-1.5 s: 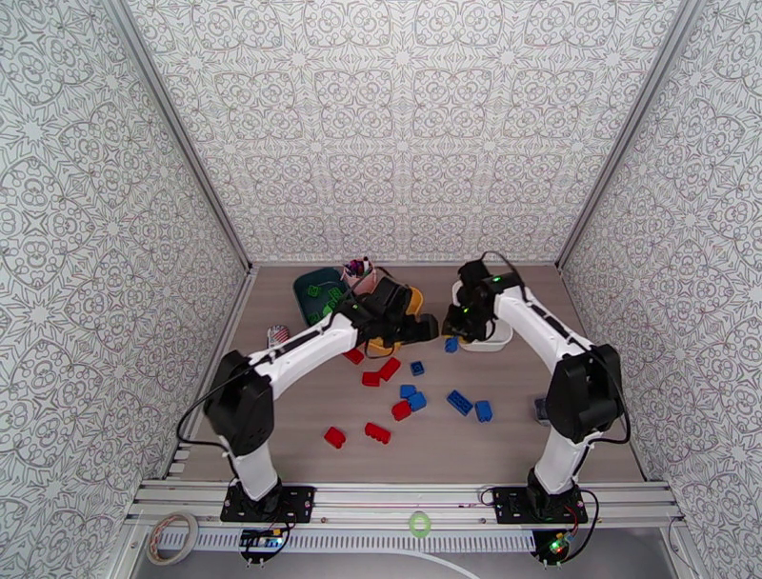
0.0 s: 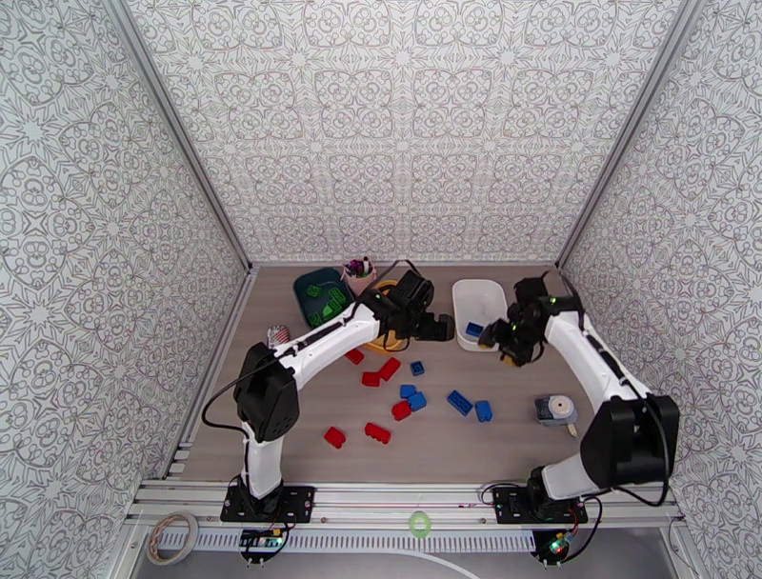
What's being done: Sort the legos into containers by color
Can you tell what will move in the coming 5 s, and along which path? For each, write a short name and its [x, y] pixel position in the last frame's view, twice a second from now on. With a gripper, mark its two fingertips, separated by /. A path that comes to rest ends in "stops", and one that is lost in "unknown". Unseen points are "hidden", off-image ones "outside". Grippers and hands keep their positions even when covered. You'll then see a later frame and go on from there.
blue lego brick: [483, 411] [483, 411] [483, 412] [483, 412] [485, 411] [487, 396] [490, 354] [485, 328] [475, 321] hidden [473, 311]
left gripper: [419, 325]/[450, 331] [415, 336]/[446, 342] [410, 346]/[441, 352] [406, 356]/[437, 362] [413, 351]/[444, 357] [428, 335]/[459, 344] [430, 311]/[462, 318] [410, 317]/[442, 318] [380, 343]/[412, 340] [348, 373]/[380, 364] [336, 381]/[367, 368]
right gripper: [485, 345]/[510, 361] [479, 368]/[506, 383] [474, 391]/[502, 405] [469, 413]/[499, 428] [477, 404]/[495, 413] [482, 388]/[497, 396] [487, 346]/[501, 356] [483, 320]/[499, 331] [472, 315]/[494, 325] [425, 346]/[450, 350] [406, 363]/[433, 363]

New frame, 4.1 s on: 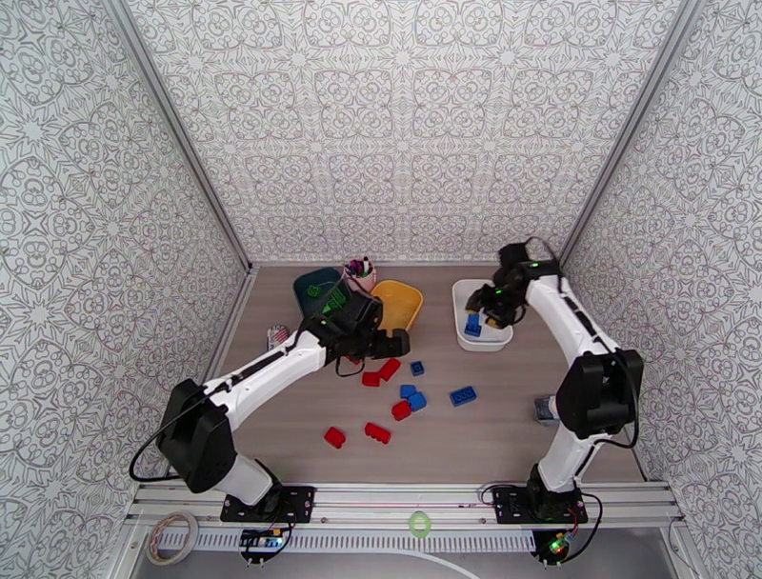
small blue lego brick: [417, 368] [417, 368] [417, 368] [416, 368] [416, 367] [431, 362] [486, 328] [480, 318] [474, 309] stops
left gripper: [374, 348]/[406, 344] [342, 379]/[374, 369] [335, 381]/[366, 368] [341, 377]/[372, 365] [348, 373]/[379, 362] [371, 354]/[404, 349] [419, 316]/[451, 320] [418, 318]/[450, 324] [417, 321]/[449, 327] [402, 330]/[434, 332] [386, 347]/[419, 345]
right gripper: [470, 313]/[493, 324] [413, 354]/[439, 356] [404, 366]/[431, 365] [406, 365]/[426, 365] [408, 365]/[421, 365] [424, 360]/[437, 360] [480, 324]/[493, 328] [476, 311]/[494, 317] [471, 299]/[495, 306] [474, 313]/[499, 322] [460, 379]/[488, 388]

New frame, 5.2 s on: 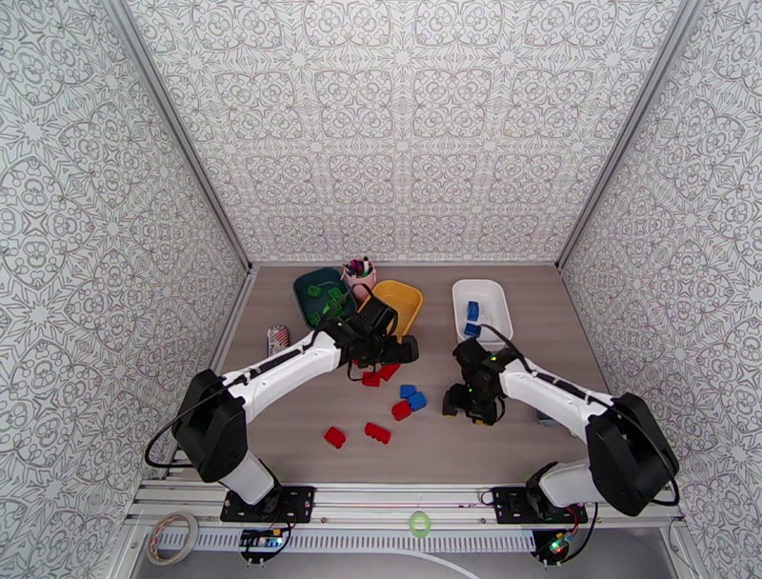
long blue lego brick: hidden [463, 396] [456, 392] [455, 387] [473, 362] [499, 329] stops
left gripper: [382, 354]/[414, 351] [377, 357]/[410, 353] [371, 357]/[404, 350] [377, 355]/[410, 350] [411, 341]/[442, 344] [448, 321]/[476, 338] [444, 302]/[461, 340] [383, 346]/[410, 354] [345, 382]/[377, 372] [340, 387]/[372, 375] [339, 387]/[371, 374]
right gripper: [449, 415]/[479, 422] [442, 405]/[472, 412] [443, 393]/[463, 397] [448, 383]/[462, 386] [466, 357]/[481, 361] [493, 322]/[509, 326] [491, 318]/[515, 326] [452, 347]/[480, 352] [419, 398]/[449, 393] [416, 426]/[444, 417] [404, 419]/[429, 410]

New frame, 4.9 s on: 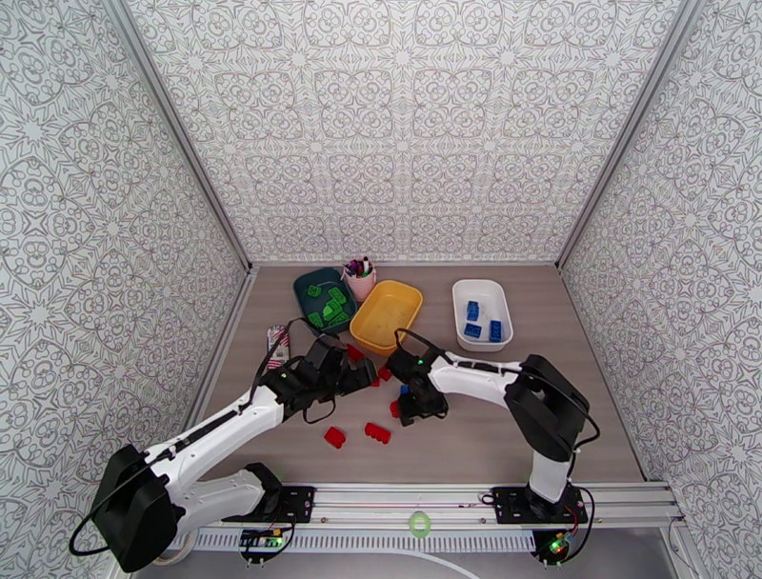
square blue lego brick: hidden [408, 401] [421, 399] [456, 367] [494, 316] [487, 318] [481, 320] stops
square red lego brick: [399, 409] [389, 396] [389, 392] [389, 392] [389, 392] [389, 392] [389, 392] [389, 392] [389, 392] [386, 391] [383, 388]
left gripper: [339, 387]/[371, 374] [337, 385]/[369, 372] [342, 382]/[374, 371] [389, 354]/[421, 354] [460, 284]/[474, 328] [427, 301]/[451, 320] [395, 320]/[427, 318] [363, 345]/[392, 335] [331, 371]/[358, 351] stops
right gripper: [405, 422]/[431, 412] [399, 406]/[419, 401] [412, 400]/[430, 398] [448, 366]/[464, 368] [487, 312]/[502, 317] [478, 312]/[500, 318] [465, 320]/[491, 326] [433, 361]/[458, 358] [401, 401]/[425, 390] [400, 398]/[420, 388] [406, 386]/[420, 382]

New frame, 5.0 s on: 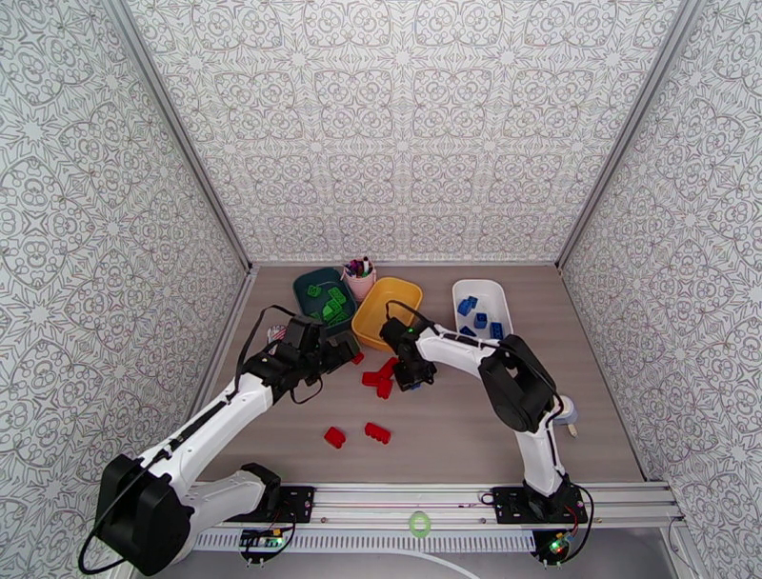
square blue lego brick: [412, 384] [433, 375] [455, 362] [479, 333] [491, 312] [477, 310] [464, 317] hidden [464, 317] [464, 317] hidden
left gripper: [329, 369]/[356, 350] [363, 353]/[393, 342] [395, 334]/[427, 329] [419, 299]/[450, 301] [421, 287]/[453, 290] [390, 309]/[423, 307] [354, 346]/[386, 339] [324, 410]/[355, 396] [318, 452]/[347, 432] [327, 433]/[352, 414] [332, 396]/[351, 381]
right gripper: [406, 386]/[420, 382] [426, 377]/[441, 375] [447, 364]/[462, 364] [472, 332]/[487, 335] [484, 309]/[498, 314] [475, 302]/[493, 308] [459, 313]/[484, 321] [435, 354]/[462, 356] [422, 388]/[452, 386] [419, 386]/[449, 385] [404, 376]/[433, 375]

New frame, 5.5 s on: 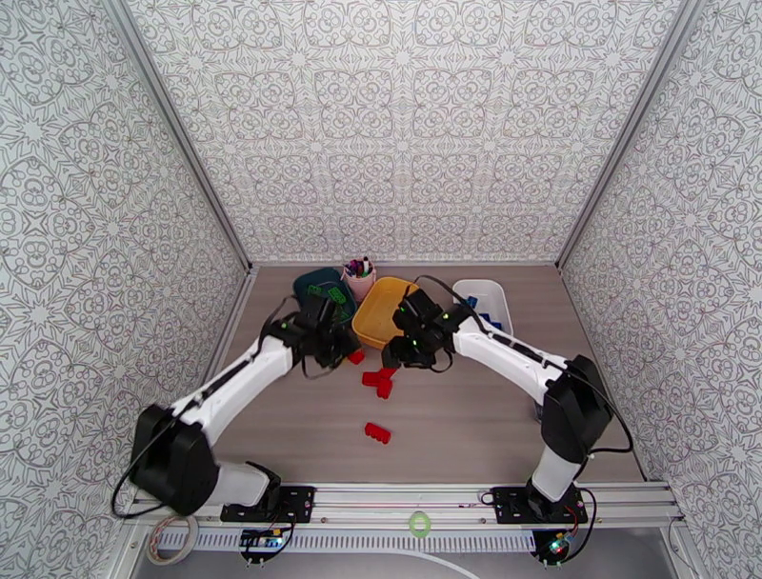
long red lego brick: [377, 432] [377, 432] [377, 432] [377, 432] [377, 432] [377, 432] [378, 431] [379, 428] [383, 412] [391, 351] [397, 311]
left gripper: [337, 359]/[350, 348] [332, 368]/[351, 351] [327, 377]/[352, 355] [321, 386]/[354, 359] [306, 404]/[339, 372] [290, 422]/[324, 385] [286, 424]/[316, 387] [286, 424]/[314, 387] [298, 417]/[325, 381] [326, 372]/[354, 342] [340, 338]/[370, 314]
right gripper: [389, 366]/[418, 366] [390, 382]/[416, 376] [391, 398]/[413, 387] [392, 413]/[411, 398] [384, 425]/[399, 410] [376, 437]/[388, 422] [372, 438]/[387, 425] [373, 434]/[386, 424] [376, 417]/[389, 409] [384, 351]/[397, 348] [392, 305]/[405, 305]

